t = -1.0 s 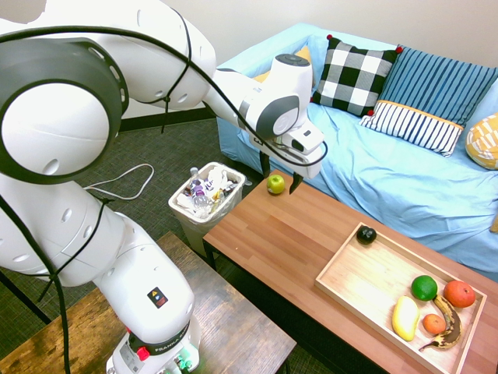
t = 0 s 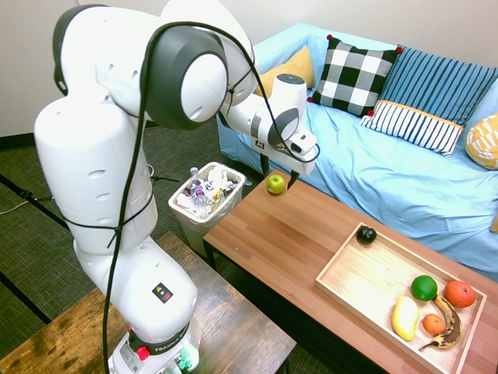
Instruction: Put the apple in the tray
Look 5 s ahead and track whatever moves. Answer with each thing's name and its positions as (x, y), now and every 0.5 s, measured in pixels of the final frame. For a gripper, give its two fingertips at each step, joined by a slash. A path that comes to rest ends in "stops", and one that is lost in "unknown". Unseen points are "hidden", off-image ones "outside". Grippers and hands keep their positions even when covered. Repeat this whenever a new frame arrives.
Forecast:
green apple: (275, 184) (275, 184) (275, 184) (277, 184) (278, 183) (293, 172) (348, 199) (381, 249) (380, 271) (376, 282) (375, 282)
gripper: (289, 185)/(269, 174) (281, 177)/(262, 168) (284, 187)/(267, 179) (287, 187)/(270, 180) (287, 186)/(271, 179) (304, 171)/(290, 165) (358, 205)/(342, 194) (390, 258)/(373, 242) (390, 280)/(373, 264) (385, 290)/(369, 274) (389, 288)/(370, 269)

